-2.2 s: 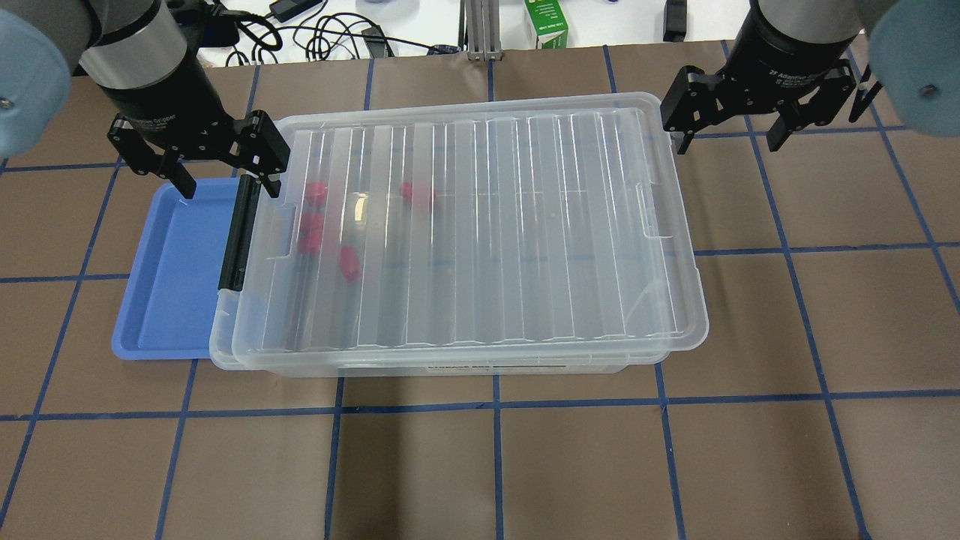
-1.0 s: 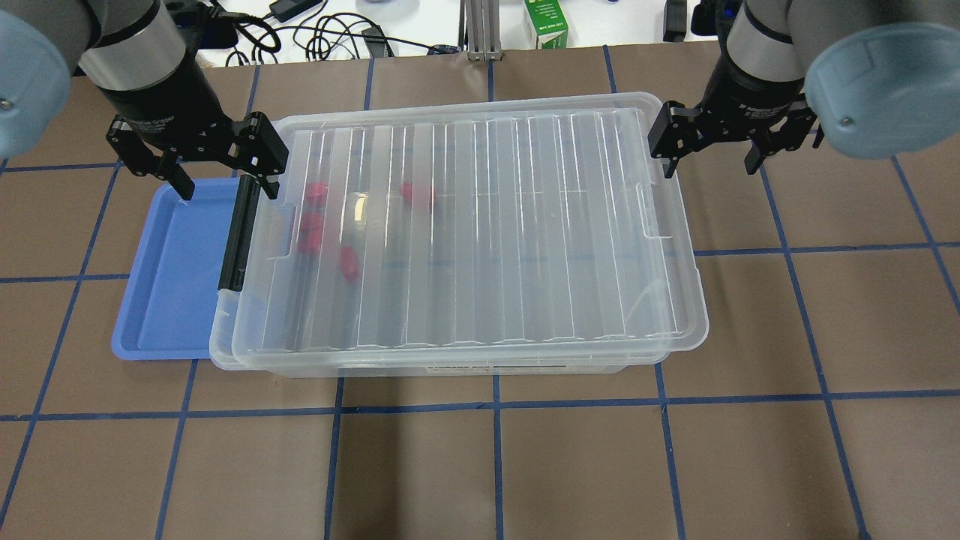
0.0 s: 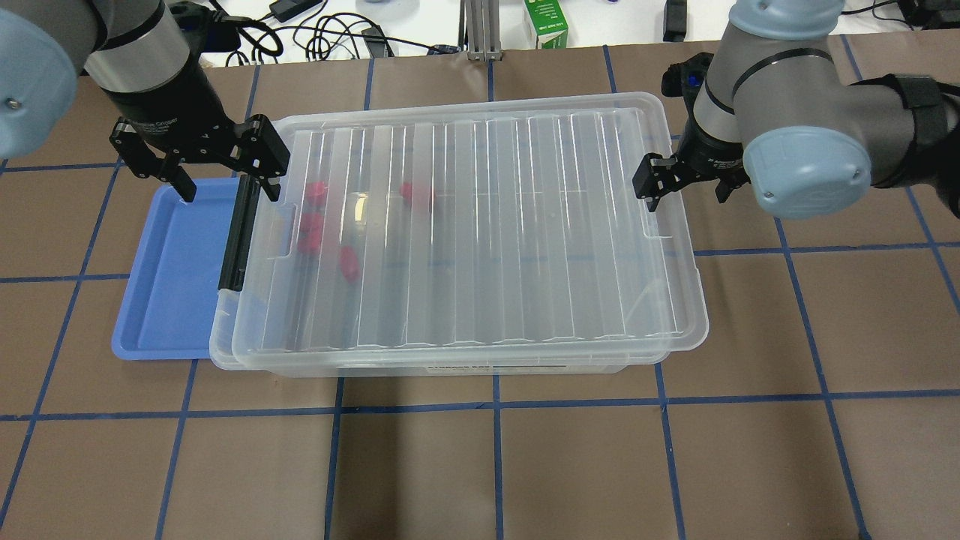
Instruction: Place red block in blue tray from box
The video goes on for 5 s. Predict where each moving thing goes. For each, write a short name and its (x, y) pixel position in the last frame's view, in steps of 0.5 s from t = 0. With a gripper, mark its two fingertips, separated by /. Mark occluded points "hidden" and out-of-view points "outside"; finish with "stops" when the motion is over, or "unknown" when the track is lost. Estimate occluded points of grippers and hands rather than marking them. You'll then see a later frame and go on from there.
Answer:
clear plastic lid: (468, 231) (468, 231) (490, 231) (529, 230) (566, 228) (592, 229) (616, 230) (638, 231) stops
robot's left gripper: (197, 196)/(274, 195) (199, 197)/(275, 195) (198, 197)/(275, 195) (198, 197)/(275, 195) (196, 196)/(273, 195) (198, 195)/(274, 193) (208, 183)/(281, 181) (236, 202)/(303, 198) (260, 229)/(322, 223) (290, 241)/(346, 232) (305, 267)/(359, 258)
robot's right gripper: (653, 204)/(717, 197) (657, 205)/(720, 196) (686, 199)/(748, 191) (727, 196)/(789, 185) (763, 195)/(827, 182) (794, 197)/(857, 181) (832, 201)/(895, 183) (840, 199)/(904, 182) (864, 168)/(933, 151) (919, 136)/outside (836, 127)/(927, 122)

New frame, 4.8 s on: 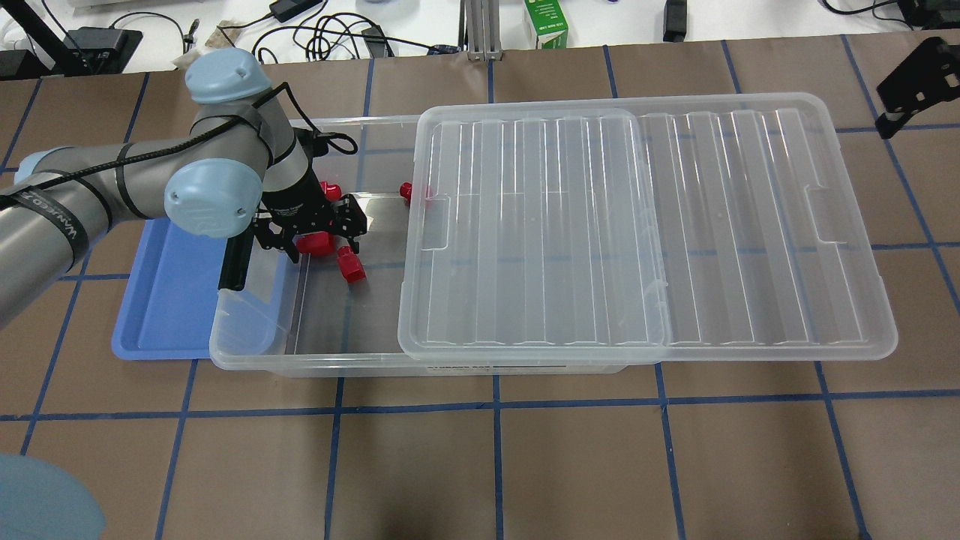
red block: (350, 264) (348, 265) (346, 265) (344, 265) (323, 227) (291, 175) (242, 161) (207, 185) (186, 208) (202, 229) (210, 239)
robot's left gripper: (300, 258)/(355, 249) (311, 278)/(363, 269) (317, 279)/(367, 270) (333, 274)/(357, 269) (330, 245)/(350, 241) (299, 190)/(321, 185) (201, 156)/(225, 152) (156, 183)/(178, 180) (186, 217)/(206, 215) (204, 240)/(222, 238) (210, 247)/(228, 246)
robot's right gripper: (883, 130)/outside (725, 126)/(810, 125) (685, 117)/(767, 117) (684, 116)/(765, 116) (683, 115)/(766, 115) (685, 114)/(767, 114) (687, 115)/(769, 114) (811, 98)/(896, 85) outside (916, 174)/outside (893, 212)/(957, 203)

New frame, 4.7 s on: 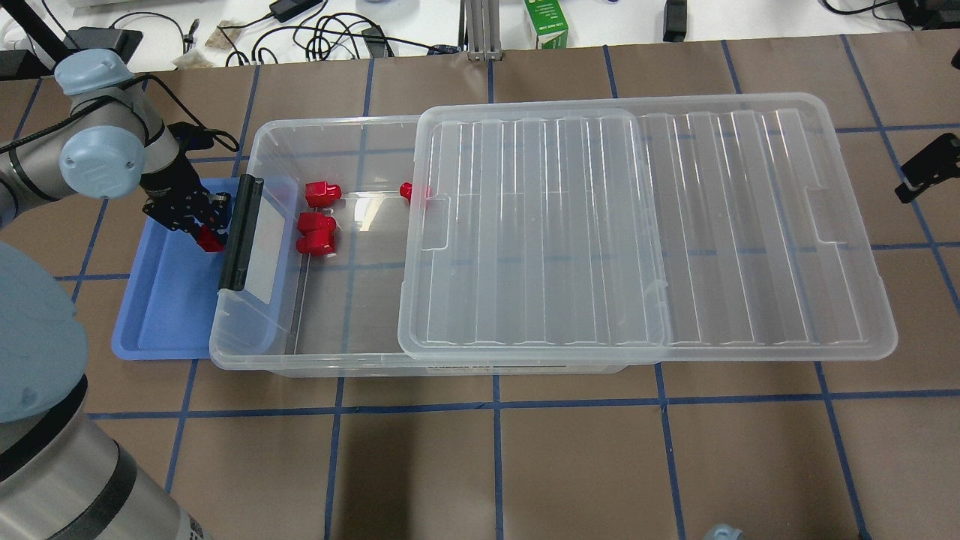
clear plastic lid: (638, 231) (638, 231) (638, 231) (623, 231) (586, 230) (540, 231) (497, 233) (476, 232) stops
robot's left gripper: (207, 243)/(225, 242) (211, 248)/(229, 247) (203, 249)/(230, 248) (184, 236)/(233, 235) (173, 219)/(224, 218) (174, 220)/(225, 219) (176, 224)/(227, 223) (162, 208)/(216, 207) (140, 171)/(202, 172) (172, 167)/(246, 166) (207, 190)/(283, 192)
robot's right gripper: (905, 193)/outside (884, 223)/(947, 215) (871, 233)/(934, 228) (851, 234)/(914, 232) (811, 230)/(873, 225) (756, 225)/(818, 220) (718, 219)/(781, 214) (693, 218)/(755, 213) (699, 196)/(762, 189) (735, 134)/(809, 125) (721, 121)/(803, 113)

